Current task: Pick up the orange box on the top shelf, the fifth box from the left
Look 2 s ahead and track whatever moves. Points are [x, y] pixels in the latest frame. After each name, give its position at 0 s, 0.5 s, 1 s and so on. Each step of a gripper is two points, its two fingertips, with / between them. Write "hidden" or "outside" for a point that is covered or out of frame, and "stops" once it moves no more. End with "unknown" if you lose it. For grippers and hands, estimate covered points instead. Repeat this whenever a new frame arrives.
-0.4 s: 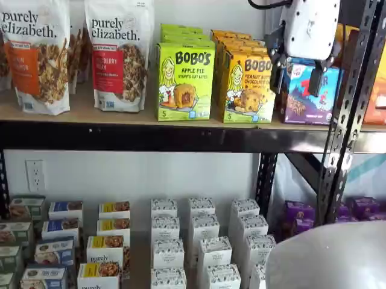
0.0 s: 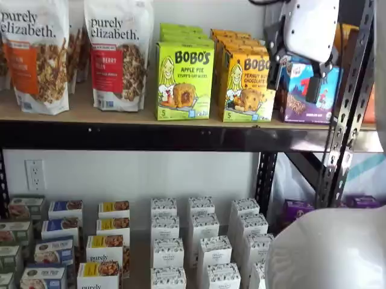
white two-finger robot gripper: [272, 89]/[311, 102] [268, 91]/[307, 104] [262, 84]/[298, 93] [257, 76]/[290, 82] [256, 66]/[286, 72]

